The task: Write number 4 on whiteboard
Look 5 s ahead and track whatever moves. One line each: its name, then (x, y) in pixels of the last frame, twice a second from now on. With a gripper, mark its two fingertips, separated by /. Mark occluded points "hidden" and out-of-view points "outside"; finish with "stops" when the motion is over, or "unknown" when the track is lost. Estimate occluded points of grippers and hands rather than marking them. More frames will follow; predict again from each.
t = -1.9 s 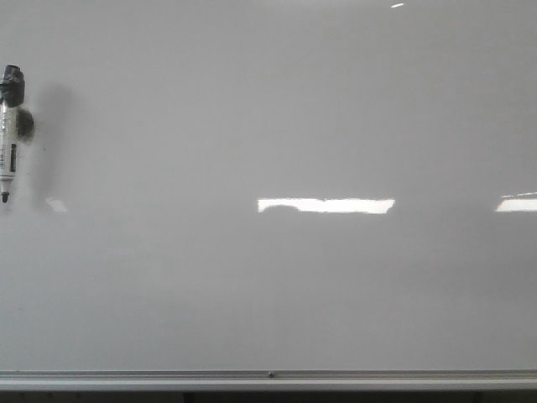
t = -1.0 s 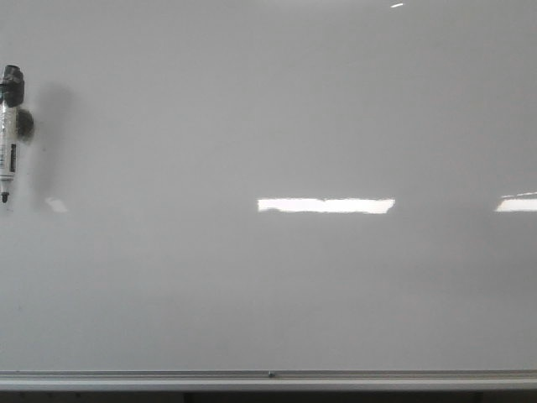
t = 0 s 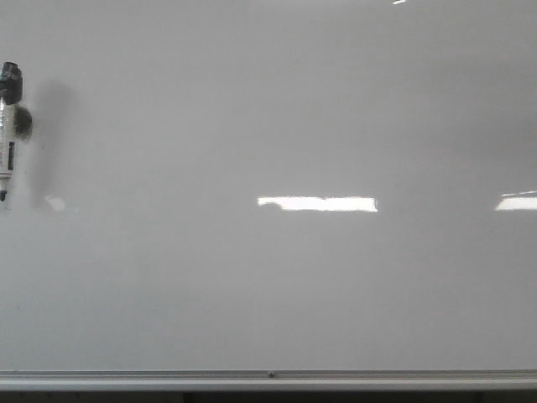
black whiteboard marker: (8, 128) (6, 128) (6, 128) (6, 128) (6, 128) (6, 128) (6, 128) (9, 130) (35, 87) (61, 43) (173, 58)
robot's left gripper: outside outside outside outside outside/(1, 134) outside/(32, 153) outside/(33, 157) (4, 167)/(18, 167) outside (7, 76)/(11, 81) (157, 139)/(157, 148)
robot's right gripper: outside outside outside outside outside outside outside outside outside outside (523, 13)/outside

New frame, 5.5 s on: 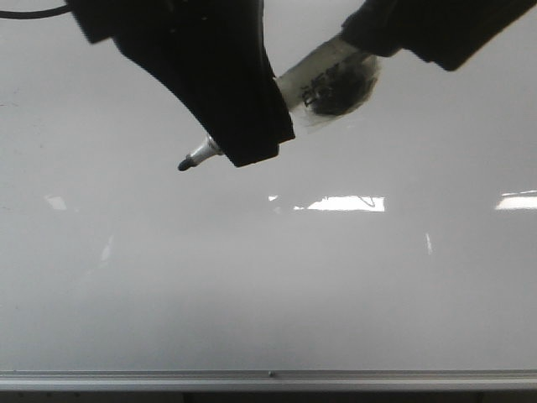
black whiteboard marker: (300, 84) (305, 85) (310, 86) (315, 86) (437, 46) (535, 10) (535, 0) hidden (486, 7) (465, 46) (477, 85)
robot's left gripper: (252, 128)/(252, 138) (258, 123)/(258, 133) (259, 124)/(259, 134) (257, 103)/(259, 139) outside outside outside outside stops
robot's right gripper: (414, 21)/(403, 3) (395, 15)/(382, 8) (405, 24)/(395, 19) (413, 29)/(403, 25) outside outside outside outside outside (489, 48)/(510, 46) (490, 98)/(510, 95)

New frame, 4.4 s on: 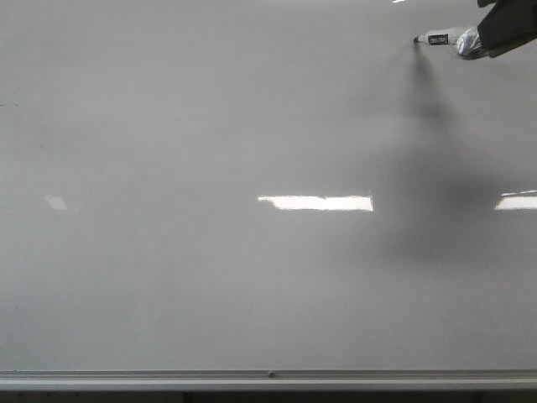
black whiteboard marker: (463, 39) (475, 78) (491, 67) (499, 33) (485, 89) (497, 73) (515, 21) (507, 31) (499, 44) (499, 46) hidden
robot's left gripper: outside outside outside outside outside outside outside outside (404, 31)/(433, 59) (417, 36)/(426, 44) (353, 52)/(359, 61)
robot's right gripper: (492, 34)/(514, 32) (483, 95)/(503, 92) outside outside (514, 101)/(535, 99) (521, 151)/outside outside outside outside outside outside

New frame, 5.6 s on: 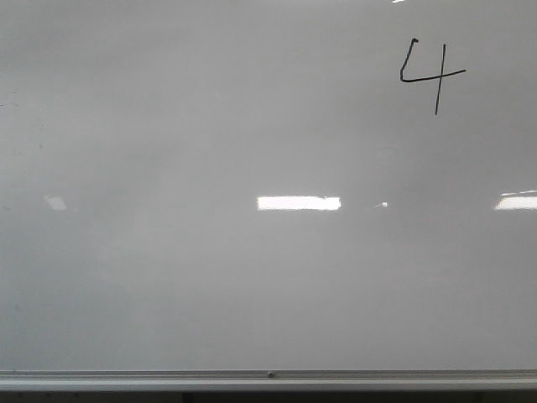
robot's left gripper: outside outside outside outside/(4, 104) (7, 129)/(28, 128) outside outside stops

